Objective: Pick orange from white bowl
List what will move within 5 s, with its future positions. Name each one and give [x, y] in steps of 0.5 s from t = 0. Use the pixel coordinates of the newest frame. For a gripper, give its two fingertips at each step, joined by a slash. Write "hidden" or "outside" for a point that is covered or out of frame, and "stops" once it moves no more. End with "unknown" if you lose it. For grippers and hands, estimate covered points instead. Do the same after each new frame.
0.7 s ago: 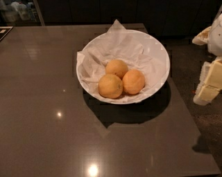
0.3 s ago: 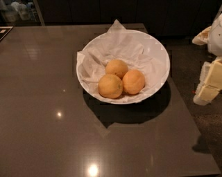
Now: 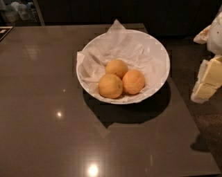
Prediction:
robot gripper: [197, 100]/[195, 40] [185, 90]/[188, 39] [174, 86]/[178, 41] [164, 84]/[167, 45] [155, 83]/[158, 49] [147, 84]/[151, 54] [142, 85]/[145, 58] [138, 86]/[142, 61] [136, 88]/[139, 64] [135, 90]/[138, 67] [135, 92]/[138, 70]

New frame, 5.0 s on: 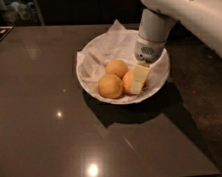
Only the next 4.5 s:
orange: [134, 82] [134, 82] [135, 81] [135, 81] [135, 81] [136, 80] [141, 78] [145, 75] [148, 74] [150, 74]
robot gripper: [135, 92]/[138, 70] [136, 92]/[138, 71] [136, 91]/[138, 72] [136, 91]/[138, 73] [136, 91]/[137, 73] [138, 90]/[139, 72] [144, 88]/[145, 68] [148, 87]/[149, 65] [153, 86]/[153, 62] [156, 87]/[155, 61]

